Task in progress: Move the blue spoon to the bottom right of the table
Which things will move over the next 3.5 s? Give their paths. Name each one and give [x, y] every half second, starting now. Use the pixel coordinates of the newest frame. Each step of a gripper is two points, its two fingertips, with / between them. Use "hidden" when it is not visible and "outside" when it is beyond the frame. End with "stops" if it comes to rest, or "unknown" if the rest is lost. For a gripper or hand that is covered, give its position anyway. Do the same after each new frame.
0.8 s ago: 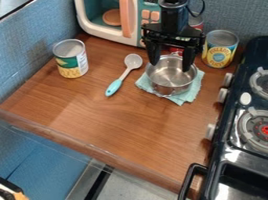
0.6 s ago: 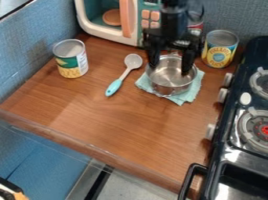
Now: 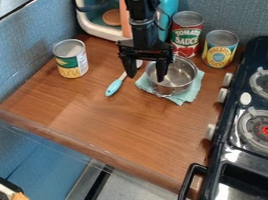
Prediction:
spoon with blue handle: [124, 75] [124, 75] [123, 75] [121, 76] [119, 77] [141, 92] [163, 106] [178, 118]
black robot gripper: [131, 78]/[160, 82] [114, 82]/[141, 88] [103, 86]/[128, 92] [103, 91]/[122, 95] [103, 96]/[116, 98] [123, 113]/[137, 116] [143, 130]/[157, 134] [156, 144]/[171, 149]

